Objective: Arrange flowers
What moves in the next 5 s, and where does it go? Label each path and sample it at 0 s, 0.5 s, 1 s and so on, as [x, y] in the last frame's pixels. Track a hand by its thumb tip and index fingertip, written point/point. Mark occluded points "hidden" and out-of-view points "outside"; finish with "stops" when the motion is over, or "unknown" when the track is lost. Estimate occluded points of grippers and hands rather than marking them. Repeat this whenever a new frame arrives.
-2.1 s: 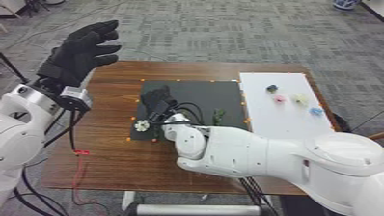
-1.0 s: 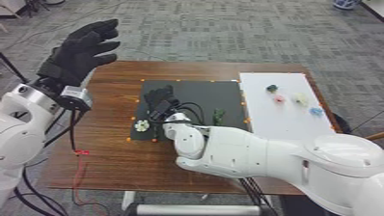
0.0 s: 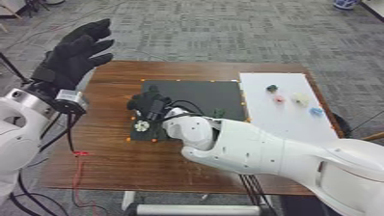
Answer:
pale mint-blue flower: [142, 112] hidden hidden hidden hidden hidden [151, 107] stops
blue flower: [316, 112] [316, 112] [316, 112] [316, 112] [316, 112] [316, 112] [316, 112] hidden [316, 112] [312, 108] [301, 100]
left black-gloved robot hand: [90, 37]/[109, 21] [92, 38]/[111, 22] [93, 39]/[112, 22] [91, 40]/[110, 23] [89, 39]/[107, 21] [79, 40]/[99, 23] [65, 48]/[86, 33] [59, 56]/[80, 41] [59, 57]/[80, 42] [57, 56]/[78, 41] [56, 55]/[77, 40]
right black-gloved robot hand: [140, 115]/[128, 107] [141, 120]/[131, 115] [145, 118]/[137, 113] [147, 116]/[139, 109] [144, 117]/[137, 105] [146, 104]/[144, 79] [205, 85]/[220, 52] [289, 98]/[313, 76] [305, 117]/[323, 103] [304, 115]/[317, 103] [298, 106]/[305, 96]

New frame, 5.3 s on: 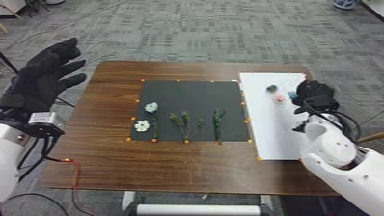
blue flower: [294, 95] [229, 100] [175, 102] [173, 104] [178, 108] [180, 110] stops
pink flower: [279, 100] [279, 100] [279, 100] [279, 100] [279, 100] [279, 100] [279, 100] hidden hidden [259, 99] [216, 100]
dark green leafy stem: [217, 124] [217, 124] hidden hidden hidden hidden hidden [209, 124] stops
left black-gloved robot hand: [55, 55]/[77, 40] [61, 47]/[82, 32] [70, 38]/[91, 24] [77, 41]/[98, 28] [76, 41]/[97, 27] [75, 42]/[96, 27] [69, 44]/[91, 29] [66, 49]/[88, 34] [68, 50]/[90, 35] [68, 48]/[89, 34] [73, 36]/[95, 21]
right black-gloved robot hand: [293, 101]/[298, 92] [232, 105]/[232, 94] [179, 107]/[175, 96] [176, 109]/[171, 98] [181, 111]/[176, 99] [183, 109]/[176, 94] [201, 99]/[199, 77] [264, 87]/[271, 67] [275, 106]/[279, 92] [256, 104]/[256, 94] [216, 107]/[213, 94]

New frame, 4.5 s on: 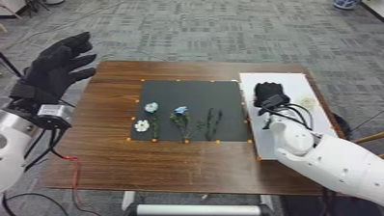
pink flower: [259, 99] [216, 100] [191, 102] [192, 106] [192, 110] stops
large cream flower: [306, 103] [306, 103] [306, 103] [306, 103] [306, 103] [306, 103] [306, 103] hidden hidden hidden [230, 88]
left black-gloved robot hand: [68, 48]/[89, 34] [73, 36]/[95, 21] [77, 29]/[98, 14] [77, 29]/[98, 14] [77, 29]/[98, 14] [76, 30]/[98, 16] [71, 36]/[93, 21] [69, 43]/[91, 28] [65, 52]/[86, 37] [60, 61]/[81, 47] [58, 66]/[78, 52]
right black-gloved robot hand: [256, 104]/[256, 94] [216, 107]/[213, 94] [193, 109]/[189, 95] [195, 110]/[190, 97] [198, 112]/[192, 98] [205, 110]/[201, 91] [243, 99]/[248, 72] [287, 105]/[298, 85] [267, 100]/[273, 82] [246, 94]/[249, 78] [225, 93]/[224, 77]

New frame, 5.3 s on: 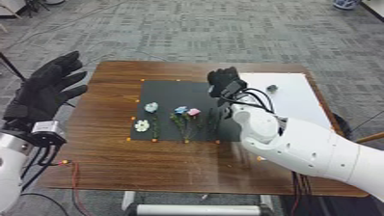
large cream flower: [217, 89] hidden [215, 100] stops
left black-gloved robot hand: [58, 67]/[79, 53] [57, 62]/[78, 48] [57, 61]/[78, 47] [58, 63]/[78, 49] [60, 68]/[79, 56] [58, 73]/[78, 60] [55, 75]/[75, 62] stops
right black-gloved robot hand: [212, 95]/[210, 79] [212, 108]/[208, 94] [211, 107]/[207, 92] [212, 106]/[208, 89] [209, 102]/[205, 76] [208, 109]/[200, 95] [215, 120]/[200, 117] [221, 134]/[202, 130] [218, 142]/[199, 139] [222, 144]/[203, 141] [221, 146]/[204, 141]

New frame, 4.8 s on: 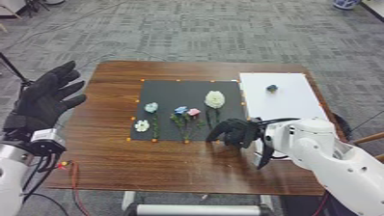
dark green flower: [272, 89] [272, 89] [272, 89] [272, 89] [261, 95] [251, 100] [238, 109] [227, 116] stops
left black-gloved robot hand: [55, 75]/[74, 62] [55, 76]/[75, 63] [54, 76]/[74, 63] [52, 76]/[73, 62] [51, 74]/[72, 61] [50, 73]/[71, 59] [50, 72]/[71, 59] [50, 72]/[71, 58] [48, 72]/[69, 58] [48, 73]/[69, 59] [50, 88]/[65, 69]
right black-gloved robot hand: [226, 143]/[207, 140] [219, 133]/[207, 124] [232, 104]/[229, 89] [262, 87]/[268, 68] [256, 95]/[259, 80] [250, 102]/[250, 91] [238, 111]/[236, 101] [226, 118]/[224, 108] [225, 118]/[227, 107] [232, 109]/[234, 97] [264, 104]/[270, 82]

